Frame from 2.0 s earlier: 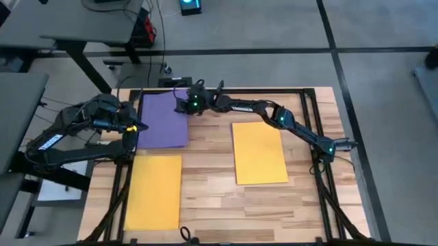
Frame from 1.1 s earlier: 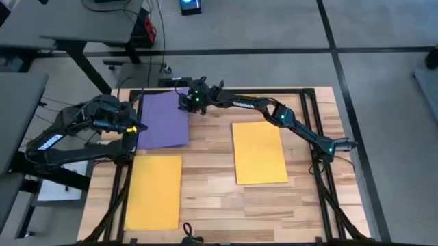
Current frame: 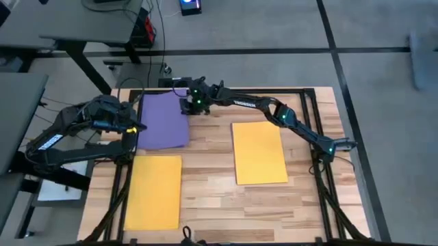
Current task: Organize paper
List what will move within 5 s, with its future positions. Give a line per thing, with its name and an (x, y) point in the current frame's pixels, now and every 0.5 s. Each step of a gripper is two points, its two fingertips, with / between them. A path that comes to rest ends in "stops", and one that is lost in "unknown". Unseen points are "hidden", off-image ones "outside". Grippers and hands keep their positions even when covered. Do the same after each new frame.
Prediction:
left gripper: (146, 128)/(146, 126) (145, 131)/(144, 128) (144, 131)/(144, 128) (144, 131)/(144, 128) (144, 131)/(144, 128) (144, 131)/(144, 128) (144, 131)/(144, 128) (153, 130)/(152, 128) (174, 128)/(174, 126) (196, 126)/(196, 124) (203, 135)/(204, 133)
right gripper: (181, 113)/(182, 106) (185, 114)/(186, 107) (192, 122)/(191, 118) (192, 134)/(191, 131) (189, 142)/(188, 140) (187, 141)/(186, 139) (189, 137)/(188, 135) (200, 131)/(198, 129) (223, 121)/(222, 119) (246, 112)/(245, 110) (254, 131)/(253, 128)

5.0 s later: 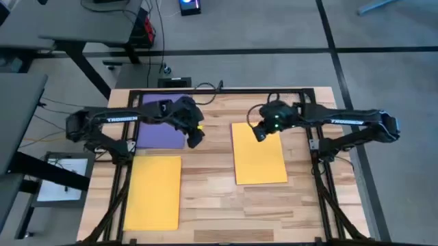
yellow paper sheet: (259, 152) (259, 152) (259, 152) (259, 152) (259, 152) (257, 155) (255, 156) (254, 156) (254, 159) stops
left gripper: (203, 135)/(204, 133) (216, 139)/(218, 137) (222, 141)/(224, 139) (228, 143)/(229, 141) (234, 146)/(235, 143) (235, 155)/(236, 153) stops
right gripper: (254, 131)/(253, 128) (254, 137)/(253, 132) (259, 142)/(258, 135) (265, 146)/(264, 138) (270, 151)/(270, 141) (268, 152)/(267, 144) (264, 152)/(263, 146) (263, 152)/(263, 147) (267, 155)/(267, 146) stops

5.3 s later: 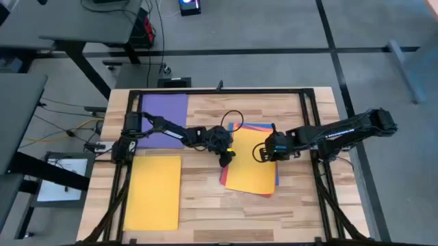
yellow paper sheet: (252, 160) (248, 161) (253, 161) (249, 161) (243, 161) (208, 169) (173, 179) (146, 196) (149, 192) stops
left gripper: (234, 156)/(235, 154) (234, 156)/(235, 154) (234, 156)/(235, 154) (225, 149)/(227, 147) (209, 141)/(210, 139) (179, 142)/(179, 140) (153, 141)/(153, 138) (149, 133)/(149, 131) stops
right gripper: (266, 154)/(266, 148) (254, 156)/(254, 153) (261, 157)/(261, 155) (260, 155)/(260, 153) (257, 153)/(257, 151) (207, 163)/(207, 161) (166, 175)/(166, 173) (162, 188)/(162, 187) (166, 185)/(166, 183) (164, 183)/(164, 180) (167, 188)/(166, 180)

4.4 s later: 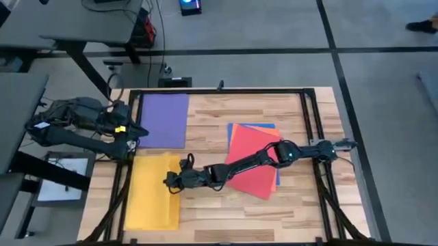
red paper sheet: (250, 161) (250, 161) (250, 161) (250, 161) (250, 161) (250, 161) (249, 163) (245, 165) (241, 168) (230, 176) (222, 181)
blue paper sheet: hidden hidden hidden hidden hidden hidden hidden hidden (247, 164) (244, 165) (236, 170)
orange paper sheet: (252, 157) (252, 157) (252, 157) (252, 157) (252, 157) (252, 157) (252, 157) (252, 157) (252, 157) (250, 158) (241, 162)
blue paper sheet: (253, 154) (253, 154) (253, 154) (253, 154) (253, 154) (253, 154) (253, 154) (253, 154) (253, 154) (251, 155) (242, 159)
left gripper: (149, 134)/(149, 132) (148, 134)/(148, 132) (147, 135)/(147, 133) (147, 135)/(147, 133) (166, 146)/(167, 144) (202, 148)/(203, 146) (221, 149)/(223, 147) (227, 151)/(229, 149) (232, 152)/(233, 150) stops
right gripper: (163, 182)/(164, 180) (166, 187)/(166, 180) (168, 188)/(167, 179) (171, 186)/(170, 179) (200, 157)/(199, 151) (248, 142)/(247, 137) (269, 140)/(267, 135) (269, 143)/(267, 138) (268, 147)/(265, 142) (261, 154)/(259, 151) (255, 157)/(254, 155)

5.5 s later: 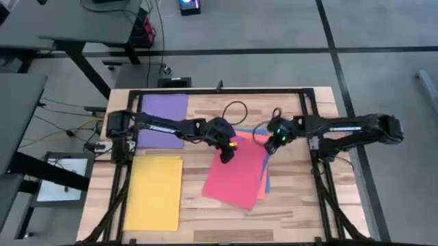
red paper sheet: (237, 171) (268, 140) (268, 141) (273, 135) (281, 126) (283, 125) (281, 123) (281, 120) stops
right gripper: (266, 146)/(264, 144) (287, 111)/(287, 109) (277, 123)/(276, 121) (277, 124)/(276, 121) (283, 118)/(282, 115) (285, 113)/(283, 111) (282, 115)/(281, 113) stops

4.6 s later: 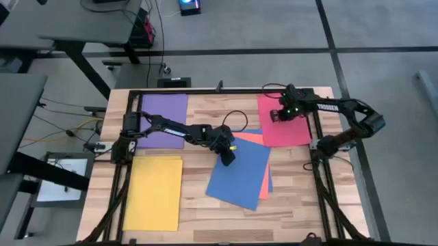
blue paper sheet: (239, 172) (239, 172) (239, 173) (240, 174) (240, 174) (238, 174) (238, 174) (224, 176) (214, 175) stops
orange paper sheet: (245, 163) (245, 163) (246, 164) (246, 165) (246, 165) (245, 165) (244, 165) (231, 168) (220, 167) (216, 166) (214, 165)
blue paper sheet: (246, 160) (246, 160) (246, 161) (246, 161) (246, 161) (245, 161) (245, 161) (232, 165) (220, 164) (217, 162) (215, 161)
left gripper: (232, 152)/(233, 150) (232, 152)/(233, 150) (233, 154)/(234, 152) (233, 154)/(234, 152) (233, 154)/(234, 152) (230, 154)/(232, 152) (229, 156)/(231, 154) (219, 160)/(221, 159) (216, 162)/(218, 161) (214, 167)/(216, 166) (213, 171)/(215, 170)
right gripper: (282, 115)/(281, 113) (280, 114)/(279, 112) (279, 116)/(278, 114) (282, 116)/(281, 114) (282, 116)/(280, 114) (281, 113)/(280, 111) (272, 123)/(270, 120) (258, 150)/(255, 147) (244, 175)/(242, 167) (236, 178)/(235, 170) (230, 179)/(228, 173)

